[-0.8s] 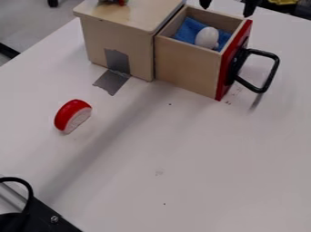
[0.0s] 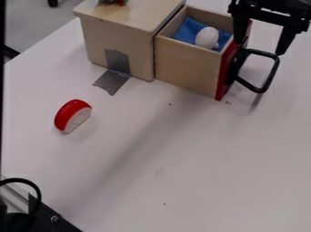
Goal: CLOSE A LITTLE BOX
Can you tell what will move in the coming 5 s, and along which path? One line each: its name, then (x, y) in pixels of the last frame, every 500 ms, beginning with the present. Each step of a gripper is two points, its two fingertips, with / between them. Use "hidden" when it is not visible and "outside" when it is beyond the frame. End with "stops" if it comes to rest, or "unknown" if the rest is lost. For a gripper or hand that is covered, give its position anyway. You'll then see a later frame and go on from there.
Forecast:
wooden drawer with red front: (209, 53) (209, 53) (209, 53) (207, 52) (196, 48) (185, 44) (170, 40) (154, 36) (139, 32) (142, 32) (145, 33)
white egg-shaped toy: (207, 38) (207, 38) (207, 38) (205, 37) (195, 33) (186, 30) hidden hidden hidden hidden hidden
blue cloth: (200, 36) (200, 36) (200, 36) (198, 36) (188, 31) (179, 28) hidden hidden hidden hidden hidden
black robot gripper: (238, 44)/(279, 54) (240, 65)/(278, 77) (245, 87)/(280, 101) (252, 88)/(268, 95) (248, 77)/(258, 81) (237, 70)/(247, 74) (215, 69)/(230, 75) (193, 67)/(213, 75) (172, 66)/(196, 76) (201, 49)/(232, 61) (231, 31)/(268, 46)

